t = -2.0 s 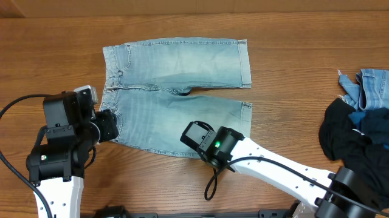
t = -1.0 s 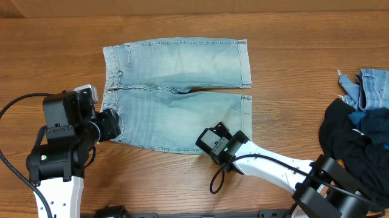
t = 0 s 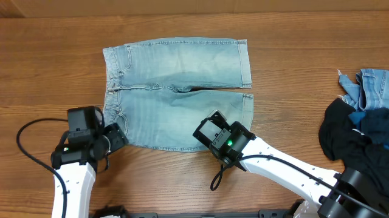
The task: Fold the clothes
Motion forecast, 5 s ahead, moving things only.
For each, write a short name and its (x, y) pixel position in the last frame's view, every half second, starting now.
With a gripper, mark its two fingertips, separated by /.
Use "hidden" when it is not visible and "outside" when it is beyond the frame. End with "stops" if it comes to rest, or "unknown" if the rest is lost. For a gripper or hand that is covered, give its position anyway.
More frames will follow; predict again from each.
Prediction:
light blue denim shorts: (177, 94) (177, 94) (177, 94) (176, 94) (176, 94) (174, 88) (173, 77) (175, 67) (180, 60) stops
robot's left gripper: (105, 145)/(123, 134) (108, 156)/(120, 137) (98, 114)/(124, 116) (139, 118)/(147, 139) (128, 132)/(135, 147) (126, 123)/(126, 123) (112, 90)/(112, 90) (124, 71)/(124, 71) (130, 37)/(130, 37) (88, 27)/(117, 39) (134, 87)/(161, 86)
robot's right gripper: (236, 135)/(236, 135) (237, 135)/(237, 135) (237, 135)/(237, 135) (236, 134)/(236, 134) (236, 134)/(236, 134) (232, 130)/(232, 130) (248, 69)/(248, 69) (238, 47)/(238, 47) (240, 37)/(241, 37) (244, 45)/(269, 48) (226, 64)/(242, 69)

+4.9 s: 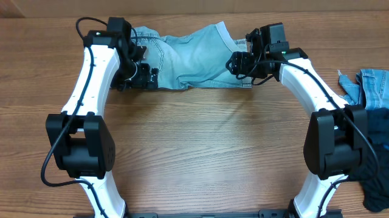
light blue denim shorts: (181, 60) (182, 60) (183, 61) (187, 64) (185, 63) (185, 63) (183, 63) (178, 66) (172, 70) (167, 74) (169, 76)
robot's left gripper: (130, 86)/(156, 86) (149, 89)/(174, 84) (145, 90)/(172, 85) (127, 97)/(154, 94) (110, 80)/(136, 75) (115, 85)/(137, 80) (107, 88)/(127, 71) (128, 78)/(129, 77) (103, 87)/(104, 86) (103, 89)/(105, 88) (104, 91)/(105, 90)
robot's right gripper: (227, 65)/(244, 69) (220, 59)/(231, 68) (227, 67)/(227, 67) (233, 74)/(258, 81) (260, 69)/(275, 82) (255, 66)/(267, 74) (247, 69)/(264, 81) (250, 74)/(266, 85) (232, 85)/(249, 95) (224, 82)/(239, 98) (237, 94)/(237, 94)

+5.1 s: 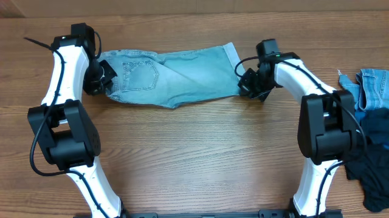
light blue denim shorts: (170, 76) (170, 84) (170, 84) (170, 84) (168, 87) (166, 90) (166, 89) (165, 91) (165, 93) (167, 96) (175, 104)
robot's left gripper: (106, 91)/(107, 90) (101, 100)/(116, 91) (91, 84)/(108, 72) (99, 91)/(112, 77) (98, 101)/(100, 98) (103, 92)/(110, 86) (100, 98)/(106, 93) (114, 94)/(114, 94) (82, 115)/(93, 106) (100, 94)/(102, 92) (99, 119)/(102, 118)
robot's right gripper: (242, 94)/(242, 94) (264, 89)/(270, 92) (221, 71)/(234, 74) (226, 85)/(226, 85) (227, 87)/(229, 87) (222, 84)/(233, 89) (222, 85)/(233, 90) (222, 85)/(233, 90) (222, 85)/(234, 90) (226, 87)/(234, 90) (264, 100)/(264, 100)

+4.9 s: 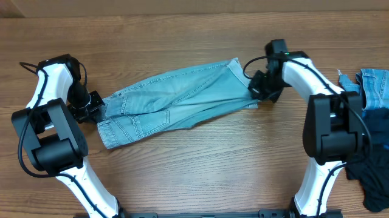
light blue denim shorts: (174, 104) (177, 104) (181, 105) (187, 106) (189, 106) (189, 106) (189, 106) (189, 107) (189, 109) (188, 110) (186, 111)
robot's left gripper: (97, 123)/(99, 122) (89, 71)/(100, 64) (107, 66)/(117, 66) (63, 98)/(88, 94) (146, 113)/(146, 113) (108, 83)/(108, 83) (154, 106)/(154, 106) (154, 118)/(154, 118) (153, 122)/(153, 122) (139, 102)/(142, 102) (115, 113)/(120, 110)
robot's right gripper: (255, 98)/(255, 98) (248, 73)/(257, 76) (235, 82)/(248, 85) (261, 103)/(266, 106) (239, 88)/(243, 90) (237, 112)/(238, 112) (209, 108)/(209, 108) (190, 108)/(190, 108) (224, 74)/(224, 74) (228, 94)/(229, 94) (256, 87)/(257, 88)

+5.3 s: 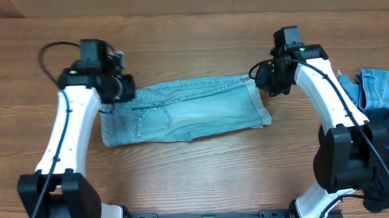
light blue denim shorts: (184, 111) (185, 111) (186, 111) (187, 111) (194, 112) (196, 113) (196, 113) (192, 113) (204, 113) (211, 112) (215, 113)
robot's left gripper: (127, 92)/(131, 91) (152, 132)/(154, 132) (128, 131)/(130, 130) (138, 121)/(140, 121) (137, 105)/(141, 104) (120, 62)/(138, 59) (92, 67)/(131, 61) (83, 73)/(124, 67) stops
robot's right gripper: (256, 86)/(263, 88) (237, 122)/(240, 123) (261, 117)/(262, 118) (230, 92)/(235, 93) (248, 119)/(251, 121) (253, 92)/(270, 103) (270, 109)/(288, 122) (262, 123)/(262, 123) (263, 112)/(263, 112) (271, 108)/(271, 108) (291, 97)/(307, 111)

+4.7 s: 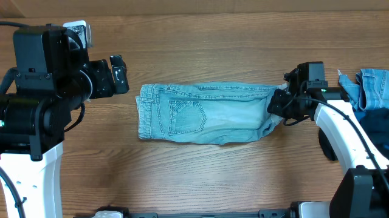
light blue denim shorts: (209, 113) (218, 113) (218, 113) (233, 108) (250, 100) (235, 104) (224, 106) (221, 106) (222, 105) (223, 107) (223, 108)
robot's left gripper: (83, 73)/(124, 67) (83, 73)/(124, 67) (83, 73)/(124, 67) (83, 73)/(124, 67) (83, 73)/(124, 67) (83, 73)/(124, 67) (83, 73)/(124, 67) (83, 73)/(124, 67) (83, 73)/(124, 67) (83, 73)/(124, 67) (151, 65)/(166, 65)
robot's right gripper: (270, 107)/(270, 107) (295, 95)/(311, 112) (279, 111)/(288, 120) (293, 97)/(293, 98) (270, 80)/(270, 80) (251, 92)/(251, 92) (215, 92)/(215, 92) (186, 101)/(196, 98) (249, 96)/(251, 97) (242, 121)/(244, 121) (239, 90)/(239, 90)

